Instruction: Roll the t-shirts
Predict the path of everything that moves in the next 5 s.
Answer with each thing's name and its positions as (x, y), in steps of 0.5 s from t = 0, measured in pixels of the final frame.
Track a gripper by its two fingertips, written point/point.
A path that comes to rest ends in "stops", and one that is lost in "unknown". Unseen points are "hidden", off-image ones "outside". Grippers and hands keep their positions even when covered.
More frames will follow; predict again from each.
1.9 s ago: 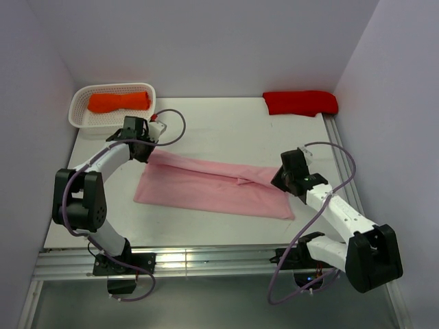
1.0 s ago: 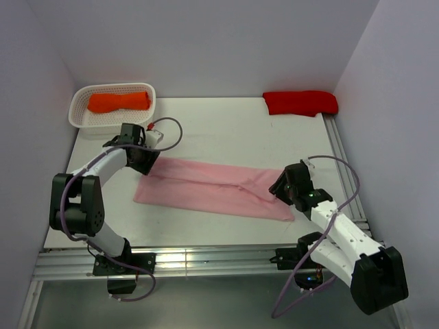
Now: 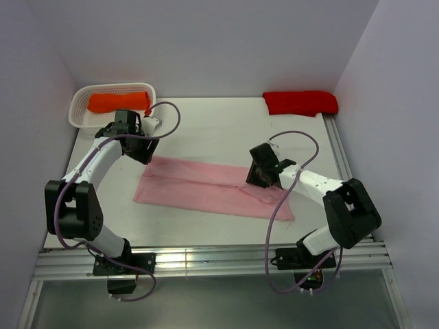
robot's left gripper: (139, 154)/(150, 161) (139, 154)/(151, 160) (141, 156)/(153, 162) (147, 154)/(157, 158) (154, 154)/(154, 154) (145, 152)/(154, 154) (140, 157)/(148, 160) (144, 172)/(152, 174) (148, 172)/(148, 172) (143, 169)/(143, 169) (143, 177)/(143, 177)
robot's right gripper: (248, 180)/(254, 182) (243, 190)/(249, 192) (243, 187)/(248, 189) (244, 198)/(248, 200) (244, 198)/(248, 200) (245, 198)/(250, 200) (247, 198)/(251, 201) (247, 198)/(252, 201) (247, 198)/(252, 201) (251, 197)/(255, 200) (250, 198)/(256, 201)

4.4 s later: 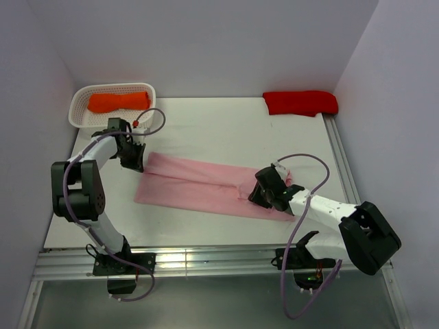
pink t-shirt: (213, 187) (213, 187) (213, 188) (213, 188) (213, 188) (215, 186) (234, 181) (243, 179) stops
robot's left gripper: (143, 171)/(143, 171) (143, 175)/(143, 175) (138, 176)/(147, 178) (135, 165)/(147, 169) (135, 158)/(147, 163) (135, 158)/(146, 163) (136, 160)/(148, 163) (146, 160)/(158, 162) (163, 161)/(173, 160) (167, 165)/(176, 163) (171, 167)/(177, 165)
robot's right gripper: (250, 197)/(255, 200) (250, 197)/(255, 200) (255, 194)/(265, 199) (279, 187)/(292, 196) (279, 192)/(290, 199) (283, 194)/(283, 195) (300, 176)/(300, 176) (307, 172)/(318, 179) (257, 165)/(266, 169) (179, 179)/(189, 181) (167, 190)/(176, 190)

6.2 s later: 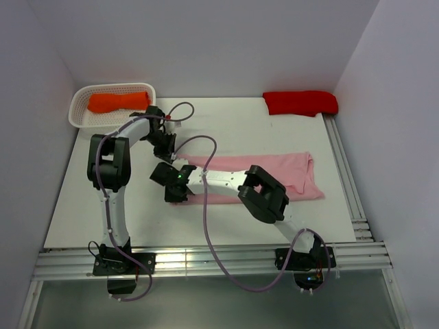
robot's left gripper: (175, 164)/(175, 164) (171, 159)/(171, 159) (173, 155)/(173, 155) (177, 152)/(177, 152) (183, 153)/(183, 153) (184, 146)/(189, 149) (189, 137)/(199, 144) (167, 142)/(175, 144) (171, 156)/(173, 156) (178, 158)/(181, 158) (189, 158)/(192, 158)
robot's right gripper: (173, 200)/(173, 200) (167, 194)/(167, 194) (171, 193)/(171, 193) (177, 194)/(177, 194) (182, 193)/(182, 193) (184, 189)/(184, 189) (189, 188)/(189, 188) (196, 193)/(196, 193) (197, 192)/(197, 192) stops

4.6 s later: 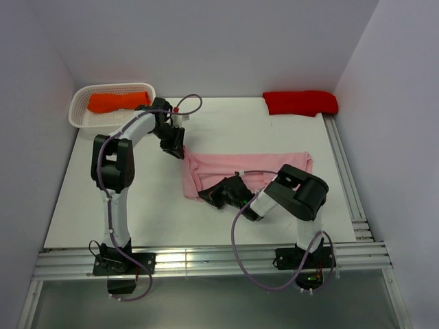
robot's left gripper: (181, 158)/(184, 158) (190, 160)/(193, 161) (191, 161)/(194, 162) (191, 161)/(194, 163) (191, 161)/(194, 162) (191, 161)/(194, 162) (191, 161)/(195, 163) (191, 162)/(195, 163) (189, 157)/(199, 161) (180, 145)/(191, 147) (173, 166)/(183, 166)
robot's right gripper: (198, 193)/(198, 193) (199, 192)/(199, 192) (193, 182)/(196, 184) (178, 166)/(180, 167) (185, 170)/(188, 171) (185, 178)/(191, 179) (180, 185)/(190, 186) (186, 190)/(191, 190) (186, 193)/(186, 193) stops

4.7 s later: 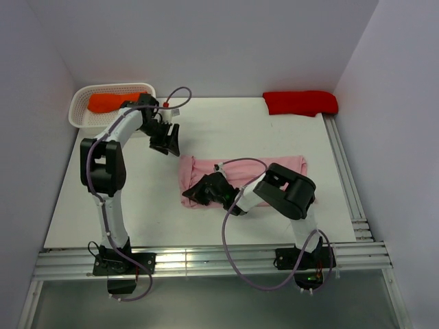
robot's left gripper: (169, 154)/(180, 155) (178, 166)/(185, 165) (184, 165)/(184, 165) (184, 165)/(184, 165) (184, 165)/(184, 165) (185, 164)/(185, 164) (186, 165)/(186, 165) (186, 163)/(187, 163) (180, 149)/(191, 151) (178, 173)/(187, 172) (187, 170)/(192, 168)
robot's right gripper: (184, 194)/(184, 194) (183, 194)/(183, 194) (182, 192)/(184, 193) (181, 191)/(189, 193) (174, 181)/(182, 183) (177, 176)/(185, 176) (180, 178)/(188, 178) (185, 180)/(185, 180) stops

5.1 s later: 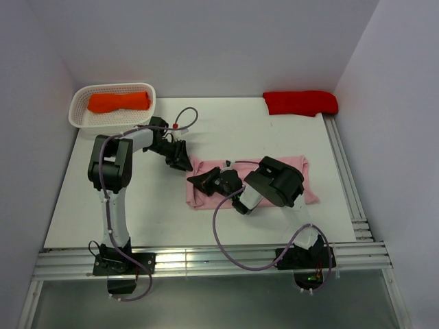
robot's left gripper: (190, 170)/(193, 170) (193, 171)/(193, 171) (192, 171)/(192, 171) (192, 171)/(192, 171) (192, 171)/(192, 171) (192, 171)/(192, 171) (193, 171)/(193, 171) (192, 171)/(192, 171) (185, 165)/(194, 167) (181, 173)/(187, 172) (187, 176)/(191, 174)
robot's right gripper: (188, 179)/(188, 179) (188, 175)/(193, 180) (187, 183)/(195, 186) (184, 193)/(193, 194) (184, 192)/(195, 193) (187, 195)/(198, 196) (188, 198)/(192, 198) (194, 201)/(194, 201) (192, 201)/(192, 201) (189, 195)/(189, 195) (189, 195)/(189, 195)

